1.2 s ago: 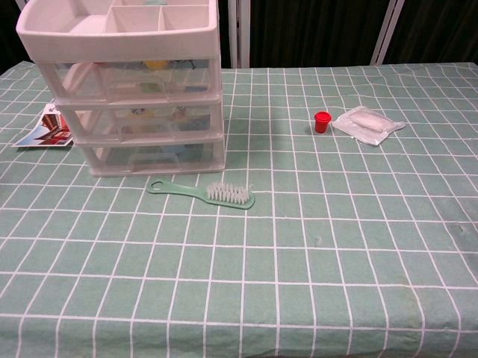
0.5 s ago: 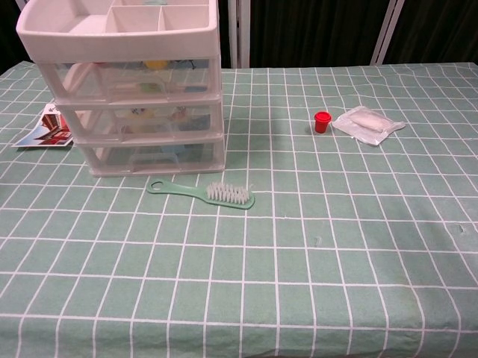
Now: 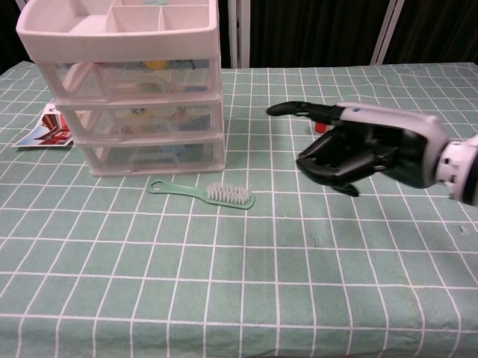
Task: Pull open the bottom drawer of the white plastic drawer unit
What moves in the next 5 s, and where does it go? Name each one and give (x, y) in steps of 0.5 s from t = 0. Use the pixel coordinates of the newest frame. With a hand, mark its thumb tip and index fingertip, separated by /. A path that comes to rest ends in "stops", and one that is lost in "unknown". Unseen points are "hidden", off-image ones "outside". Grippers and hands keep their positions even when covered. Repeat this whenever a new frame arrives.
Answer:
white plastic drawer unit: (128, 84) (128, 84) (128, 84) (127, 83) (126, 86) (126, 88) (126, 89) (126, 89) (128, 90) (131, 92) (134, 95)
clear plastic drawer: (142, 118) (142, 118) (142, 118) (140, 117) (140, 121) (141, 134) (141, 136) (141, 136) (144, 143) (152, 160) (159, 173)
green and white glue stick: (150, 88) (150, 88) (150, 88) (149, 87) (148, 90) hidden hidden hidden hidden (153, 137) (159, 164)
white die: (137, 111) (137, 111) (137, 111) (136, 111) (135, 115) (133, 125) (133, 128) (133, 128) (135, 135) (141, 157) (146, 175)
black and silver robot hand: (357, 194)/(267, 112) (234, 208)/(179, 135) (185, 204)/(140, 133) (168, 199)/(122, 131) (173, 202)/(121, 135) (199, 231)/(125, 167) (250, 205)/(150, 145) (272, 177)/(170, 126) (279, 170)/(185, 136) (305, 186)/(203, 170) (311, 185)/(206, 152)

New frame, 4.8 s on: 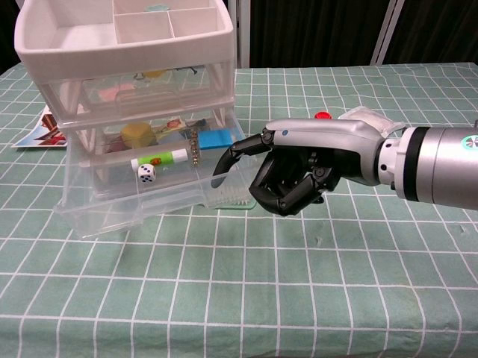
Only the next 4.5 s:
green and white glue stick: (159, 160) (159, 171) (159, 171) (159, 171) (158, 170) (156, 172) (151, 172) (170, 147) (268, 102) (343, 157)
white die: (146, 173) (146, 178) (146, 178) (146, 178) (146, 180) (146, 182) (144, 183) (146, 190) stops
black and silver robot hand: (322, 201)/(214, 186) (294, 160)/(196, 101) (194, 143)/(165, 122) (178, 165)/(165, 147) (175, 172)/(170, 159) (178, 175)/(172, 162) (172, 175)/(164, 162) (191, 147)/(180, 135) (290, 103)/(276, 90) (361, 156)/(347, 144)

